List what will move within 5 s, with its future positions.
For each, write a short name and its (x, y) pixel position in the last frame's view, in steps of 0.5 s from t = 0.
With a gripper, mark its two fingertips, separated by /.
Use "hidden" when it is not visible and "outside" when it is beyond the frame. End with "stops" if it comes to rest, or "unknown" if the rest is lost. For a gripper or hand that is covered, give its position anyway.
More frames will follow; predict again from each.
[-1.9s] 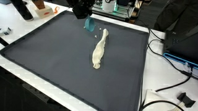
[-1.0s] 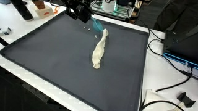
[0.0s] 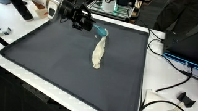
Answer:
teal plastic scoop: (100, 30) (101, 33) (99, 36) (98, 39) (98, 40) (98, 40) (99, 41) (99, 41) (99, 40) (99, 38) (100, 34)
gripper: (92, 29)/(96, 23) (93, 31)/(96, 25) (91, 35)/(95, 30) (89, 38)/(93, 33) (89, 39)/(93, 35) (89, 40)/(93, 36) (90, 40)/(94, 36) (90, 40)/(94, 36) (90, 39)/(94, 35) (90, 38)/(94, 34) (91, 33)/(96, 28)

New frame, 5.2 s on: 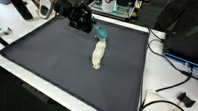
teal plastic scoop: (100, 31) (99, 24) (94, 22) (89, 21) (88, 21) (86, 24) hidden hidden hidden hidden (79, 32)
gripper: (91, 29)/(96, 24) (89, 20)/(96, 16) (85, 16)/(93, 15) (82, 13)/(91, 15) (82, 13)/(91, 15) (82, 17)/(90, 22) (82, 19)/(88, 26) (81, 21)/(87, 28) (82, 25)/(87, 32) (82, 29)/(87, 35) (80, 30)/(86, 36)

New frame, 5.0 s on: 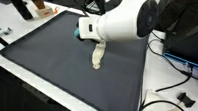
teal plastic scoop: (79, 32) (76, 35) (74, 41) (75, 45) (75, 48) (82, 50) (91, 50) (99, 50) (104, 47) (107, 45) (106, 42)
gripper: (80, 30)/(86, 36) (77, 33)/(83, 39) (75, 38)/(82, 44) (75, 43)/(83, 49) (77, 43)/(86, 48) (78, 41)/(89, 45) (86, 43)/(97, 43) (95, 43)/(105, 41) (98, 41)/(107, 38) (99, 39)/(107, 34) (98, 38)/(104, 33)

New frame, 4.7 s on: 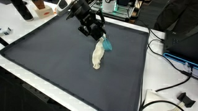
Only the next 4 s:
teal plastic scoop: (106, 43) (107, 40) (108, 36) (109, 35) (110, 34) (110, 36) (111, 37) (108, 34) (105, 30)
gripper: (98, 39)/(105, 34) (98, 36)/(104, 31) (99, 33)/(104, 28) (100, 32)/(105, 26) (101, 32)/(106, 26) (102, 33)/(106, 28) (103, 32)/(109, 29) (101, 27)/(109, 26) (99, 21)/(106, 22)

